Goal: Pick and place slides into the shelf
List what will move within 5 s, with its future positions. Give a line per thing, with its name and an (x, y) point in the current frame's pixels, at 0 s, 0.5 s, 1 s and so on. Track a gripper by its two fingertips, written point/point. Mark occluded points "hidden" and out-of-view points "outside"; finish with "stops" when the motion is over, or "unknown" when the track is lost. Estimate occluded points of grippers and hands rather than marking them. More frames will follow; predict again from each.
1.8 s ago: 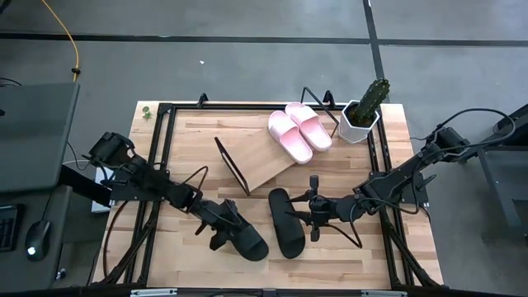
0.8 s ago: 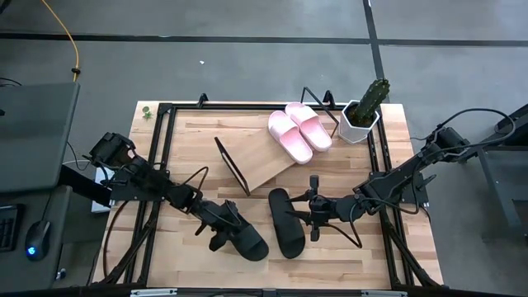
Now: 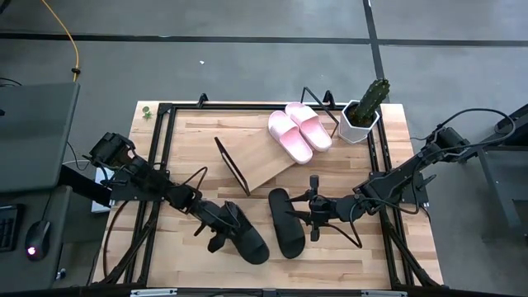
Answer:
robot's right gripper: (285, 211)/(284, 202) (285, 207)/(285, 198) (289, 207)/(290, 199) (277, 212)/(277, 206) (262, 233)/(261, 228) (258, 245)/(256, 241) (257, 248)/(254, 241) (251, 242)/(247, 235) (250, 242)/(247, 235) (249, 239)/(247, 235) (248, 239)/(247, 239)

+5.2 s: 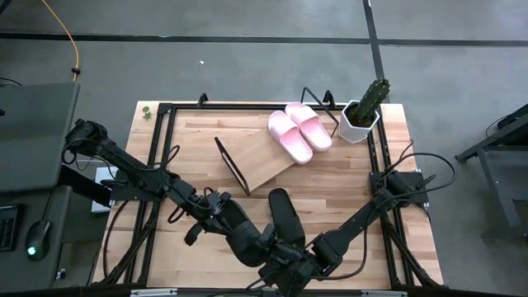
black slide sandal: (243, 233) (242, 232) (243, 230) (248, 226) (257, 213) (260, 191) (258, 171) (259, 142) (259, 125) stops
robot's left gripper: (233, 235)/(233, 235) (233, 234)/(231, 238) (235, 232)/(229, 240) (227, 228)/(221, 235) (226, 228)/(221, 235) (227, 227)/(221, 235) (228, 217)/(223, 225) (228, 210)/(223, 219) (228, 204)/(224, 213) stops
robot's right gripper: (248, 239)/(248, 239) (247, 239)/(247, 239) (249, 239)/(249, 239) (257, 232)/(257, 232) (263, 217)/(263, 217) (264, 190)/(264, 190) (263, 167)/(263, 167) (256, 133)/(256, 133) (259, 116)/(259, 116) (258, 118)/(258, 118) (256, 122)/(256, 122)

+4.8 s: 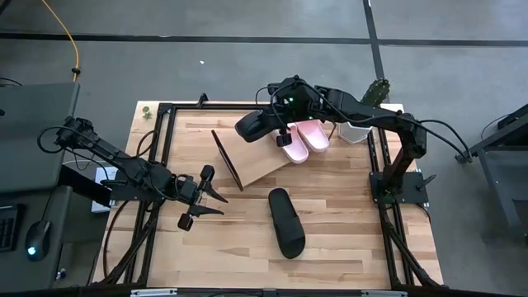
black slide sandal: (260, 124) (260, 129) (264, 132) (269, 132) (266, 138) (264, 143) (259, 147) (255, 150) (253, 152) stops
robot's right gripper: (258, 120)/(258, 120) (257, 128)/(257, 128) (268, 126)/(268, 126) (283, 133)/(283, 133) (277, 141)/(277, 141) (272, 147)/(272, 147) (266, 151)/(266, 151) (263, 153)/(263, 153) (261, 156)/(261, 156) stops

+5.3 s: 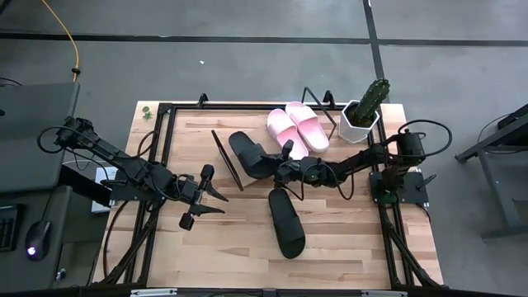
black slide sandal: (250, 155) (253, 153) (243, 156) (242, 159) (241, 158) (238, 158) stops
robot's right gripper: (260, 157)/(260, 157) (261, 154)/(261, 154) (251, 158)/(251, 158) (250, 162)/(250, 162) (249, 158)/(249, 158) (247, 159)/(247, 159) (242, 161)/(242, 161) (243, 163)/(243, 163) (244, 166)/(244, 166) (244, 168)/(244, 166) (244, 172)/(244, 168)

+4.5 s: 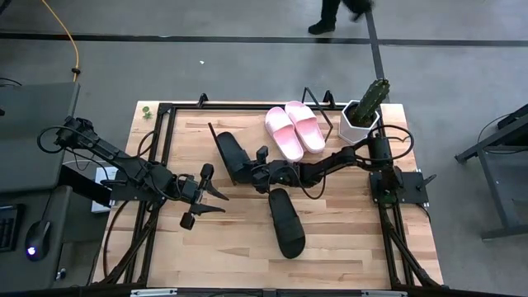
robot's left gripper: (229, 201)/(225, 210) (229, 201)/(225, 210) (229, 201)/(225, 210) (229, 201)/(225, 210) (229, 201)/(225, 210) (229, 201)/(225, 210) (229, 202)/(226, 211) (230, 214)/(226, 222) (233, 220)/(229, 228) stops
robot's right gripper: (244, 168)/(244, 166) (244, 172)/(244, 168) (245, 170)/(244, 166) (246, 173)/(245, 168) (248, 180)/(248, 175) (255, 189)/(256, 184) (264, 200)/(266, 194) (270, 223)/(271, 218) (271, 232)/(273, 227) (278, 238)/(280, 233) (283, 240)/(284, 234)

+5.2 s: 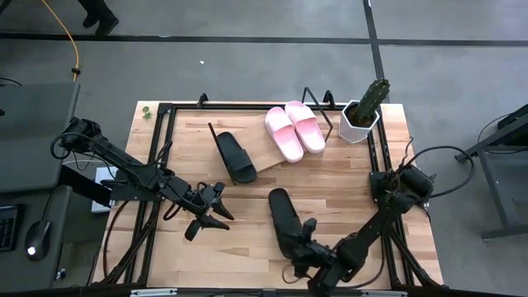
robot's right gripper: (281, 239)/(282, 233) (280, 235)/(281, 229) (289, 244)/(289, 237) (297, 254)/(297, 247) (293, 253)/(292, 247) (291, 249)/(291, 244) (290, 248)/(290, 243) (289, 244)/(289, 239) (289, 242)/(289, 236) (289, 239)/(289, 235) (290, 235)/(291, 230)

